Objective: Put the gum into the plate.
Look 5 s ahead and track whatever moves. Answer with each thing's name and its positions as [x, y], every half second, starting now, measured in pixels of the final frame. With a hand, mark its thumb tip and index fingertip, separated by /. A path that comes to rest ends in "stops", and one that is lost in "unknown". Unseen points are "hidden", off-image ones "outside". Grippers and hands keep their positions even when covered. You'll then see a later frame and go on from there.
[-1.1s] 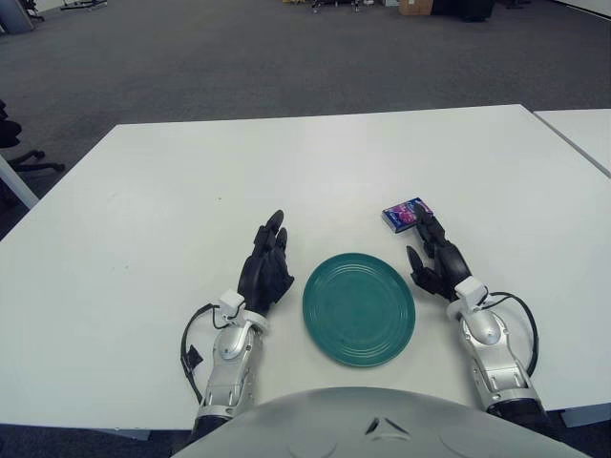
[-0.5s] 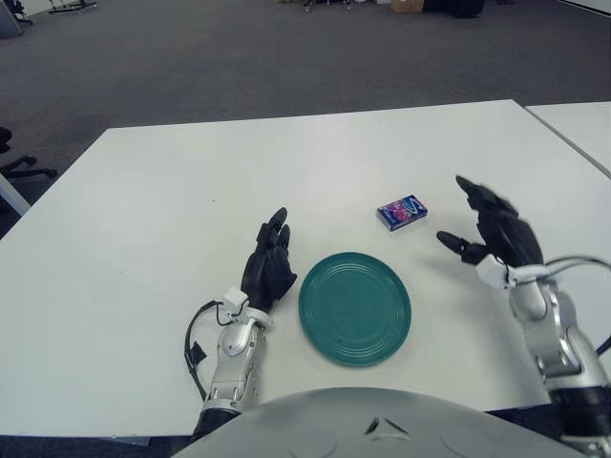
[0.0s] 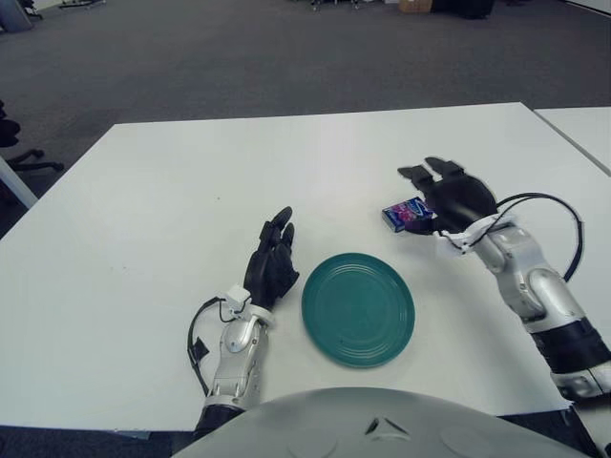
blue and purple gum pack: [406, 214] [406, 214] [406, 214] [408, 213] [408, 213] [408, 212] [410, 211] [417, 209] [420, 178] [407, 168] [389, 202]
right robot hand: [406, 227]/[399, 171] [404, 240]/[394, 196] [398, 242]/[384, 202] [400, 236]/[388, 201] [400, 232]/[389, 199] [401, 229]/[391, 198] [401, 227]/[395, 197] [406, 224]/[403, 195] [408, 194]/[404, 162] [397, 187]/[389, 152] [384, 224]/[371, 187]

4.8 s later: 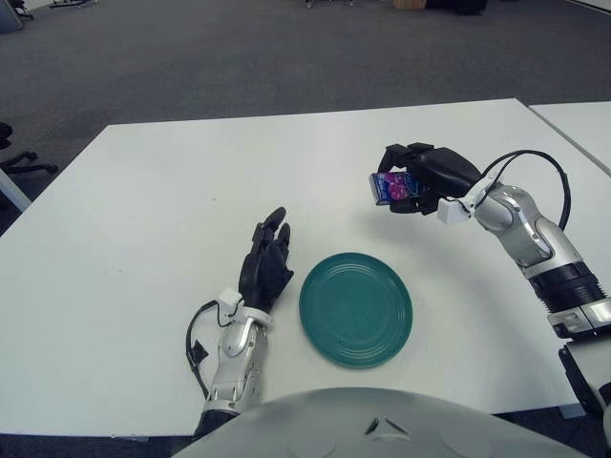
blue and purple gum pack: [398, 187] [376, 225] [362, 261] [363, 287] [367, 298] stops
right robot hand: [391, 207]/[380, 172] [374, 249]/[357, 211] [364, 286]/[340, 248] [367, 312]/[337, 275] [373, 324]/[339, 286] [374, 320]/[337, 280] [369, 307]/[322, 249] [360, 282]/[329, 218] [371, 228]/[363, 193] [393, 196]/[398, 178] [415, 196]/[420, 177]

